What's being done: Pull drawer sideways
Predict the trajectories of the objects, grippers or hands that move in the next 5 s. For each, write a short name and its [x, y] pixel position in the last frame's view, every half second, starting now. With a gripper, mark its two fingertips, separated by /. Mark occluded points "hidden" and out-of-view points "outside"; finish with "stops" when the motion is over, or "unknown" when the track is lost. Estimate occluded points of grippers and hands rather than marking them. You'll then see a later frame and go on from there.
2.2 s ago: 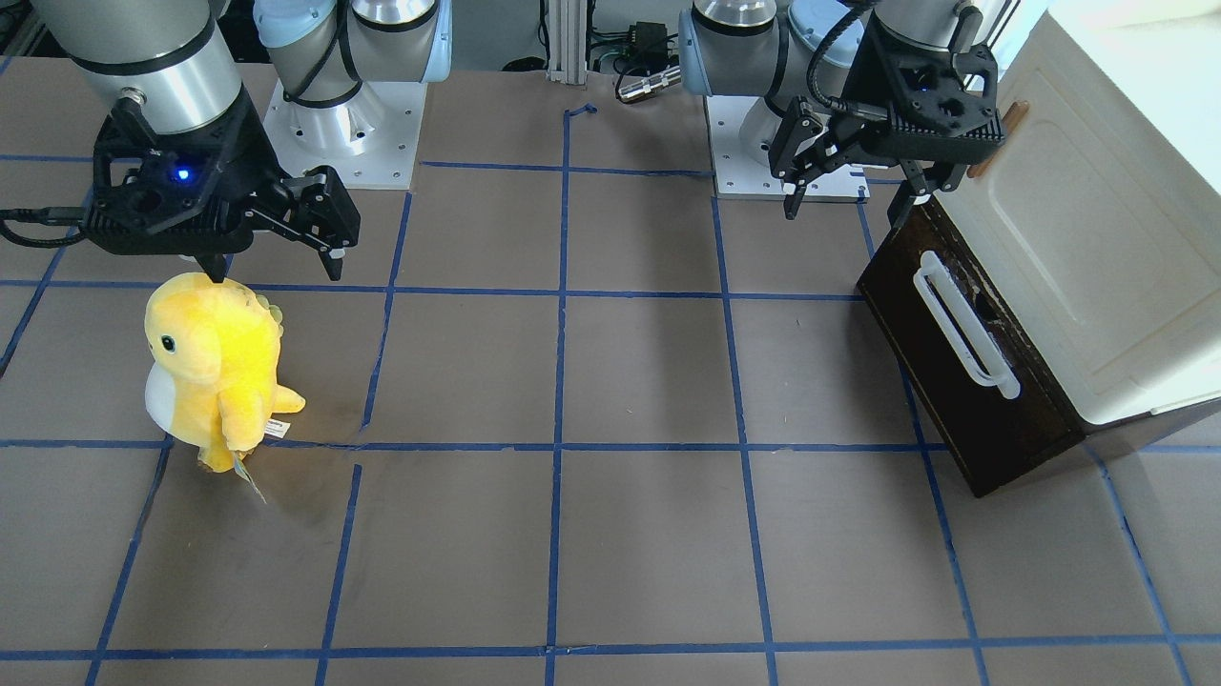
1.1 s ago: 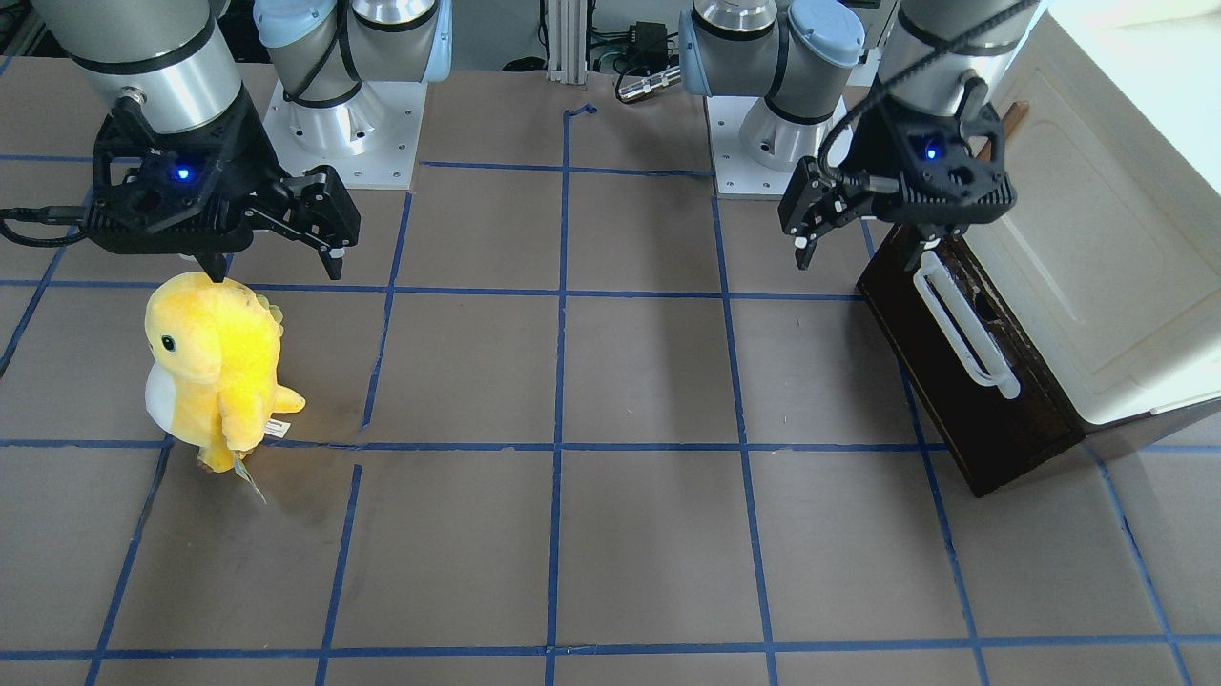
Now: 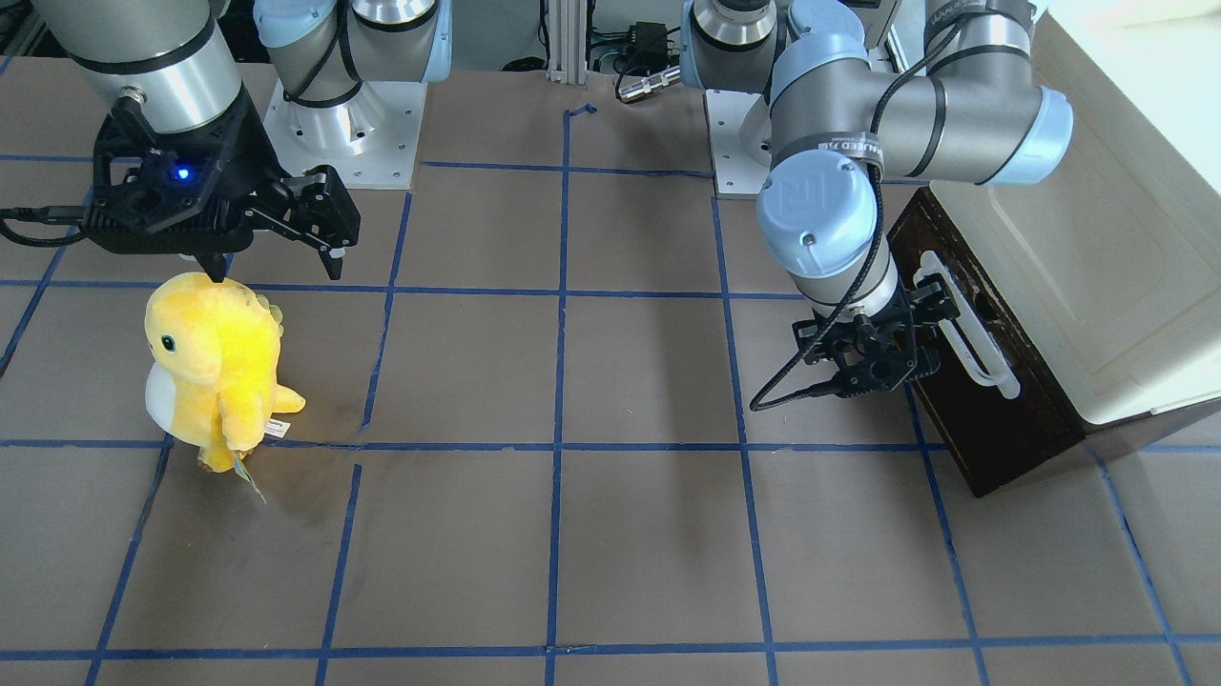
right gripper: [920, 356]/[954, 311] [933, 350]/[966, 306] [946, 344]/[978, 302] [953, 345]/[985, 306] [958, 348]/[990, 313] [964, 350]/[995, 319] stops

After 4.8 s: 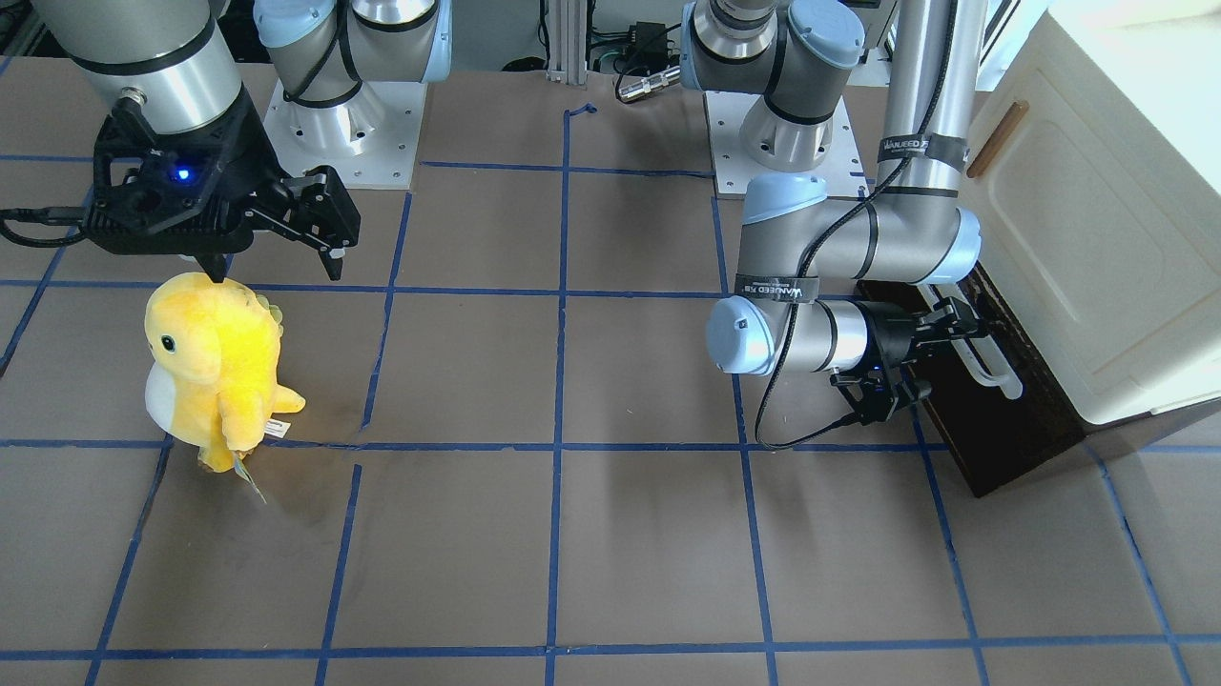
dark wooden drawer with white handle: [1034, 322] [1034, 322] [1034, 322] [1034, 322] [1034, 322] [1034, 322] [1032, 323] [1024, 326] [1014, 329] [999, 332] [985, 334]
right gripper: [969, 349]/[998, 324] [967, 345]/[986, 327] [965, 343]/[978, 330] [965, 342]/[975, 331] [964, 341]/[973, 333] [963, 341]/[971, 333] [961, 342]/[969, 334] [951, 345]/[959, 337] [939, 347]/[947, 340] [922, 349]/[930, 342] [906, 351]/[914, 343]

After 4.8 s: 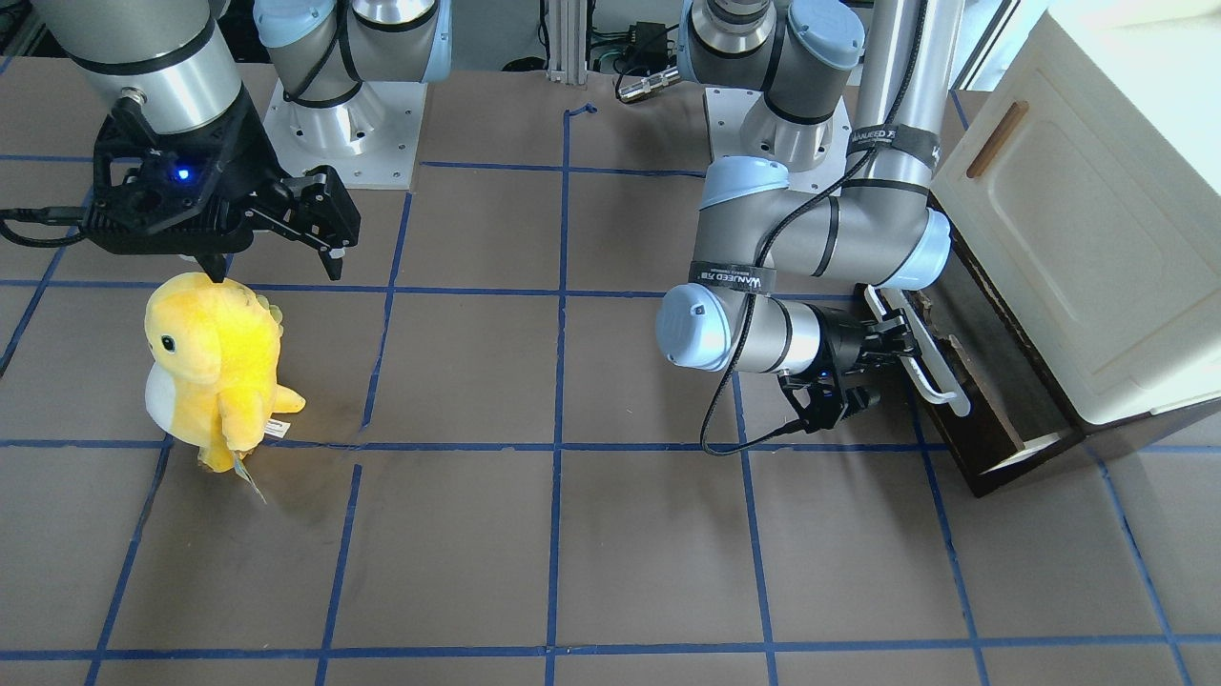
dark wooden drawer with white handle: [990, 333] [977, 336] [968, 338] stops
right gripper: [912, 351]/[920, 343] [898, 351]/[906, 343] [889, 352]/[899, 343] [888, 356]/[906, 342] [866, 359]/[889, 342] [814, 360]/[841, 342] [709, 328]/[780, 322] [711, 275]/[801, 277] [749, 238]/[841, 239] [780, 218]/[870, 215] [807, 200]/[895, 194]

